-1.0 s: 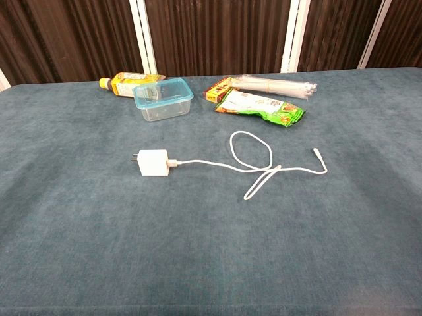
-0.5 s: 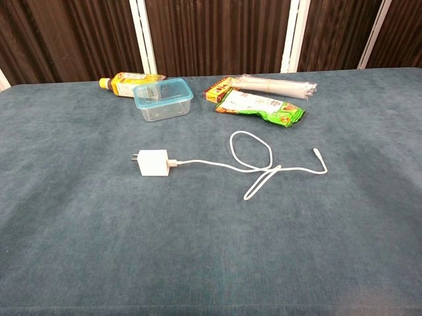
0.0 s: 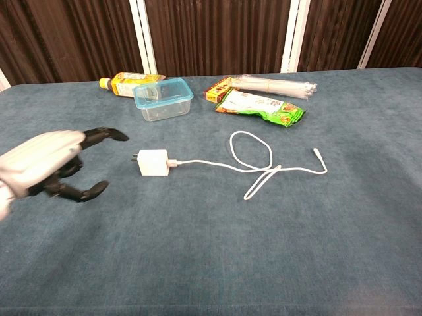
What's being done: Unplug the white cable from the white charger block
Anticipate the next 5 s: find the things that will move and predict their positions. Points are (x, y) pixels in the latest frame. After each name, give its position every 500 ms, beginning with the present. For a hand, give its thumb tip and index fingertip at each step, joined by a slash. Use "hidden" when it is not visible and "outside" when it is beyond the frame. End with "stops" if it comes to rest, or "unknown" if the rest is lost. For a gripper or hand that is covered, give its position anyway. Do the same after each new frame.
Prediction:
white charger block: (153, 163) (153, 163) (153, 163) (152, 164) (154, 158) (140, 157) (128, 162) (127, 164) (133, 165) (138, 166) (138, 164)
white USB cable: (256, 165) (256, 165) (256, 165) (256, 165) (256, 164) (247, 167) (240, 169) (239, 170) (242, 170) stops
left robot hand: (107, 183)/(127, 139) (146, 175)/(160, 142) (159, 173)/(168, 151) (161, 171)/(166, 155) (164, 164)/(169, 149) (149, 163)/(156, 146) (138, 170)/(146, 152) (138, 172)/(145, 154) (144, 172)/(151, 155) (149, 173)/(157, 155) (150, 172)/(158, 154)
right robot hand: outside outside outside outside outside (326, 152)/(307, 105) (244, 154)/(237, 123) (191, 162)/(191, 141) (169, 167)/(171, 149) (161, 171)/(165, 154) (160, 169)/(166, 156)

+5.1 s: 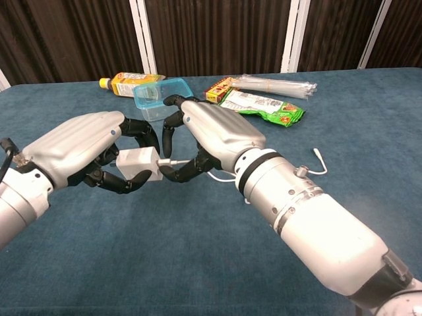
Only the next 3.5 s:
white charger block: (138, 164) (138, 162) (135, 159) (125, 163) (112, 172) (114, 175) stops
white USB cable: (244, 170) (244, 169) (246, 169) (255, 170) (273, 173) (281, 171) stops
left robot hand: (150, 172)/(158, 154) (149, 169)/(157, 152) (146, 166)/(153, 148) (134, 169)/(142, 152) (121, 178)/(128, 163) (116, 175)/(126, 160) (61, 154)/(60, 145) outside
right robot hand: (160, 168)/(167, 157) (160, 166)/(169, 157) (167, 161)/(176, 153) (208, 152)/(216, 146) (266, 154)/(273, 148) (287, 157)/(281, 128) outside outside

